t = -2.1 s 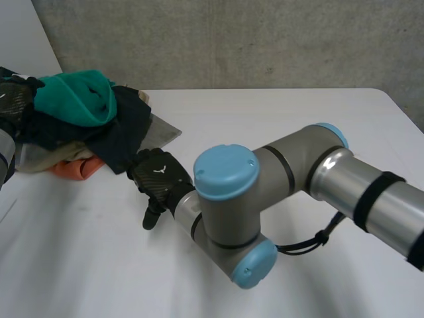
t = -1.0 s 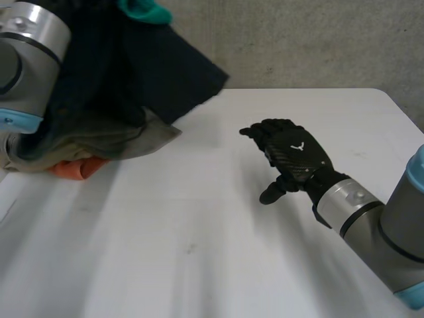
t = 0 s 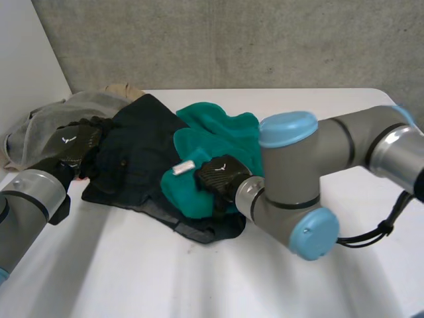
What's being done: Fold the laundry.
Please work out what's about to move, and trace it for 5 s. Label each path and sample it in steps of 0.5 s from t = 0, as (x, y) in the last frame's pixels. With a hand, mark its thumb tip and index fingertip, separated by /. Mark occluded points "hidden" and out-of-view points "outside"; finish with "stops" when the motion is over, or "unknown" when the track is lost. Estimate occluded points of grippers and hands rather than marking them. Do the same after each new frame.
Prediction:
teal towel: (215, 159) (248, 160) (282, 162) (284, 162) (271, 166) (248, 173) (221, 214) (215, 223) (205, 201) (178, 171) (183, 175)
dark navy shorts: (162, 171) (168, 170) (174, 169) (144, 137) (116, 125) (88, 126) (83, 126) stops
left robot hand: (109, 169)/(119, 124) (161, 199)/(173, 162) (213, 229)/(227, 200) (107, 121)/(108, 97) (77, 92)/(79, 59) (97, 115)/(108, 64) (135, 197)/(148, 129) (138, 253)/(152, 212) (114, 188)/(128, 166) (92, 106)/(101, 87) (97, 109)/(103, 93)
right robot hand: (217, 213)/(197, 182) (274, 193)/(258, 167) (331, 174)/(319, 151) (331, 171)/(319, 148) (303, 184)/(288, 160) (257, 207)/(237, 181) (273, 194)/(244, 139) (294, 205)/(257, 153) (297, 218)/(265, 166) (283, 196)/(264, 163) (291, 179)/(279, 148)

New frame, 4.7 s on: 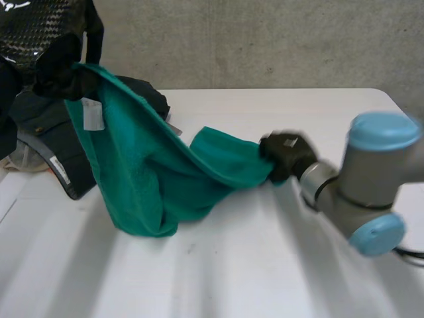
teal towel: (166, 161) (194, 184) (222, 207) (222, 207) (225, 192) (238, 104) (258, 95) (258, 127) (262, 178) (268, 208) (268, 188)
left robot hand: (86, 83)/(93, 65) (104, 127)/(109, 111) (123, 171)/(125, 158) (124, 177)/(125, 162) (98, 156)/(101, 140) (84, 39)/(89, 29) (105, 88)/(112, 72) (119, 154)/(126, 138) (114, 232)/(123, 216) (102, 271)/(114, 253) (112, 236)/(122, 220)
right robot hand: (274, 179)/(263, 158) (302, 180)/(289, 141) (330, 180)/(315, 124) (307, 203)/(311, 166) (372, 183)/(347, 158) (408, 47)/(395, 34) (389, 78)/(378, 62) (385, 146)/(375, 130) (406, 216)/(396, 198) (423, 233)/(412, 215) (423, 199)/(416, 180)

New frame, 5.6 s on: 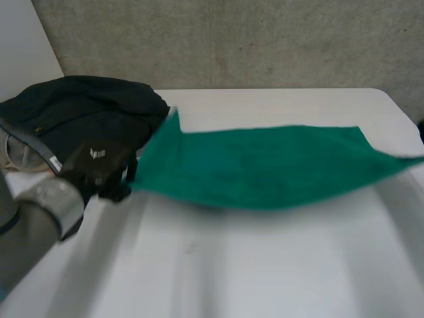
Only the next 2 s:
teal towel: (268, 164) (272, 205) (262, 43) (272, 134) (277, 177)
left robot hand: (123, 195)/(131, 179) (121, 229)/(129, 213) (79, 3)/(86, 0) (119, 152)/(125, 135) (136, 168)/(143, 152)
right robot hand: (423, 158)/(421, 138) (420, 184)/(405, 171) outside outside (419, 167)/(403, 148)

